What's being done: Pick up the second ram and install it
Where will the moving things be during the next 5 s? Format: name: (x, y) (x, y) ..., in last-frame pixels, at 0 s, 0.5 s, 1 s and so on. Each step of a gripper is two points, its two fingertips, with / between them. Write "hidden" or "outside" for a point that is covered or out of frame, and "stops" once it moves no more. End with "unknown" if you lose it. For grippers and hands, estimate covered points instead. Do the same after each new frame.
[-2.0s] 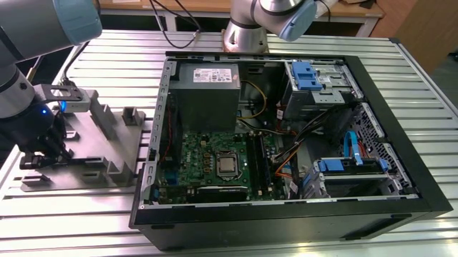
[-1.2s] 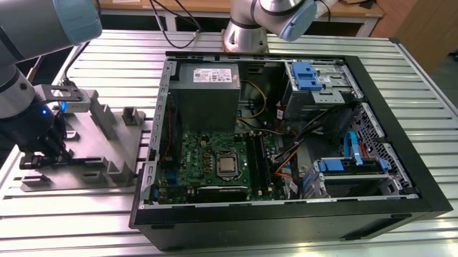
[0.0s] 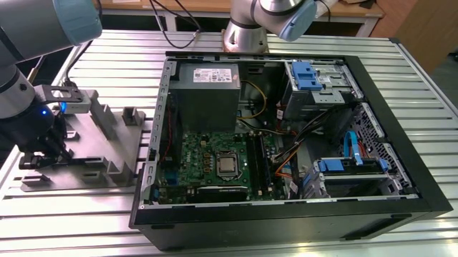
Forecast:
RAM stick: (68, 163) (68, 162) (67, 161) (66, 160) (66, 160) (66, 160) (64, 158) (62, 156) (59, 153) (56, 148) (51, 143)
gripper: (65, 160)/(65, 161) (64, 160)/(64, 160) (64, 159)/(64, 160) (63, 158)/(63, 159) (63, 158)/(63, 159) (63, 158)/(63, 159) (62, 157)/(62, 158) (59, 154)/(59, 155) (55, 150)/(55, 151) (51, 145)/(50, 146) (46, 139)/(45, 140)

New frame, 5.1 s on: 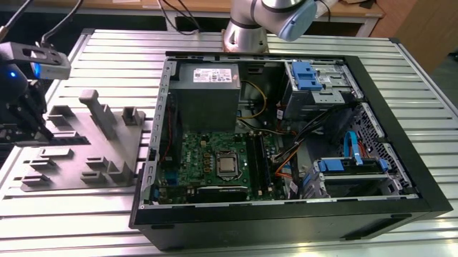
RAM stick: (50, 142) (46, 136) (41, 129) (34, 121) (27, 113) (15, 101) (1, 86) (0, 84) (1, 84) (9, 84) (19, 84)
gripper: (44, 138)/(44, 139) (39, 132)/(38, 132) (33, 126)/(33, 127) (26, 119)/(26, 119) (19, 110)/(18, 111) (10, 101)/(9, 102) outside outside outside outside (15, 79)/(14, 79)

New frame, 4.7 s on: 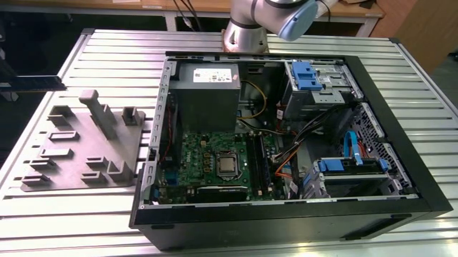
RAM stick: (11, 84) (24, 84) (37, 84) (48, 84) (58, 84) (68, 84) (78, 84) (89, 84) (101, 84) (112, 84) (123, 84)
gripper: (5, 79)/(5, 79) (21, 79)/(21, 79) (34, 79)/(33, 80) (45, 79)/(45, 80) (55, 79)/(55, 80) (65, 79)/(65, 80) (76, 79)/(76, 80) (86, 79)/(86, 80) (99, 79)/(98, 80) (109, 79)/(109, 80) (121, 79)/(120, 80)

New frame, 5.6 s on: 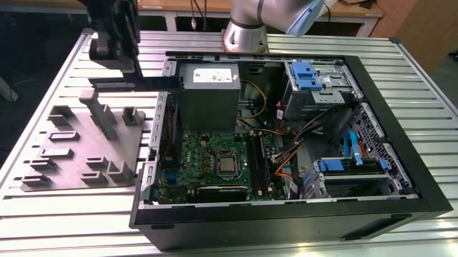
RAM stick: (137, 84) (150, 84) (162, 84) (174, 84) (188, 84) (203, 84) (218, 84) (230, 84) (231, 85) (231, 87) (231, 91)
gripper: (135, 80)/(135, 80) (147, 80)/(147, 80) (159, 80)/(159, 80) (173, 80)/(173, 80) (187, 80)/(187, 81) (203, 80)/(203, 81) (218, 80)/(218, 81) (228, 80)/(228, 81) (229, 80)/(229, 81) (229, 83)/(229, 83) (230, 87)/(230, 88)

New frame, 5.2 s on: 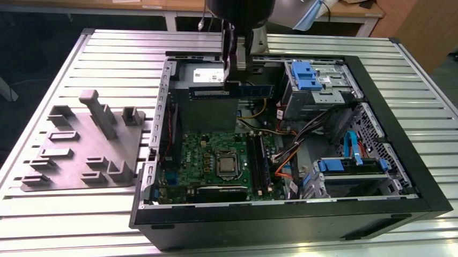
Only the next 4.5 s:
RAM stick: (231, 92) (231, 96) (231, 100) (231, 104) (231, 108) (231, 111) (231, 114) (230, 118) (230, 121) (230, 125)
gripper: (230, 89)/(230, 89) (230, 93)/(231, 93) (230, 97)/(231, 97) (230, 101)/(230, 101) (230, 104)/(230, 105) (230, 108)/(230, 108) (229, 111)/(229, 112) (229, 115)/(229, 115) (229, 118)/(229, 118) (229, 121)/(229, 121)

